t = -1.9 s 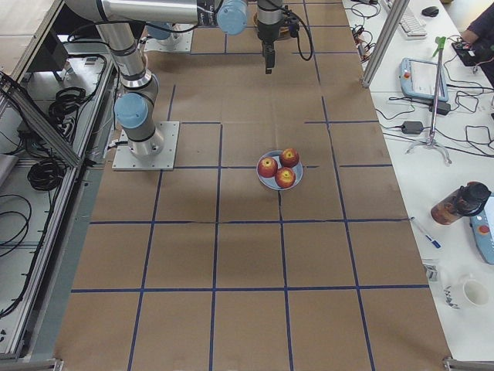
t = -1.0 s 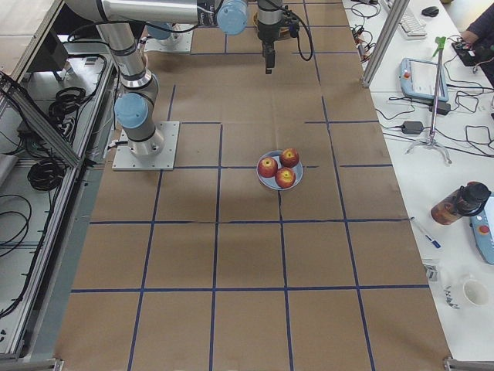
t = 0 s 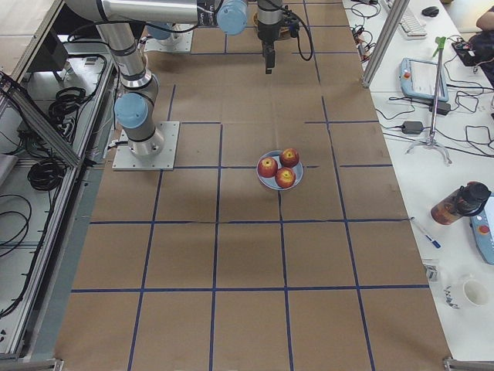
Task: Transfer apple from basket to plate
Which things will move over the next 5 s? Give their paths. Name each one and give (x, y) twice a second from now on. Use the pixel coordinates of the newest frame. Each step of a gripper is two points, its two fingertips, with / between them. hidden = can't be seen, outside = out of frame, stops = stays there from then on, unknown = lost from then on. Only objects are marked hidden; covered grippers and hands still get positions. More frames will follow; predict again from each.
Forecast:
robot's left gripper: outside outside outside/(278, 10) (277, 13)/(276, 23) (276, 20)/(275, 28) (276, 20)/(276, 25) (274, 28)/(273, 34) (269, 62)/(268, 68) (270, 76)/(269, 83) (273, 76)/(271, 83) (278, 67)/(275, 79)

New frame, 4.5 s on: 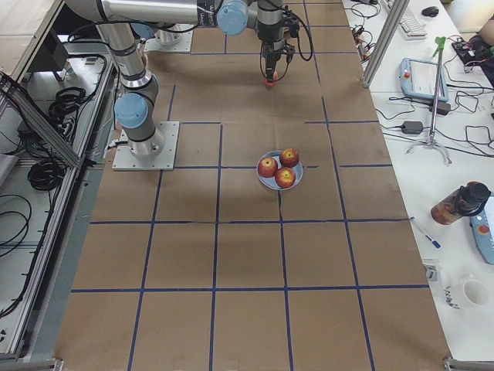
red-yellow apple: (271, 80) (271, 80) (271, 80) (271, 80) (271, 80) (271, 80) (271, 80) (271, 80) (274, 80) (281, 81) (288, 83)
robot's left gripper: (272, 76)/(271, 83) (277, 68)/(275, 80) (284, 31)/(283, 43) outside outside stops
robot's right gripper: (266, 58)/(268, 74) (266, 58)/(268, 74) (266, 58)/(268, 74) (266, 53)/(268, 69) (267, 47)/(269, 61) (270, 56)/(272, 68) (271, 71)/(274, 82) (270, 77)/(273, 88) (271, 79)/(273, 88) (277, 74)/(279, 81) (287, 71)/(290, 79)

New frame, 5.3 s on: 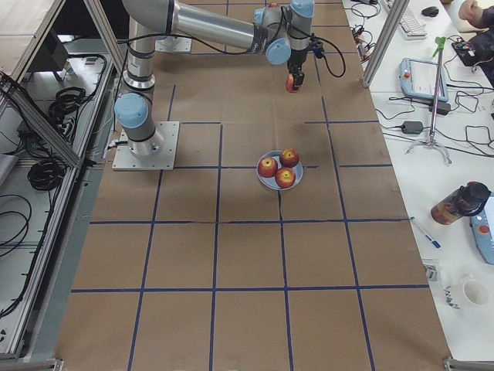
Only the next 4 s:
red-yellow apple: (293, 83) (290, 113) (288, 142) (285, 157) (283, 157) (281, 157) stops
robot's right gripper: (292, 83)/(295, 91) (286, 119)/(291, 129) (283, 149)/(288, 160) (283, 156)/(289, 167) (282, 155)/(289, 168) (281, 148)/(291, 166) (283, 117)/(292, 135) (271, 80)/(277, 98) (262, 59)/(266, 75)

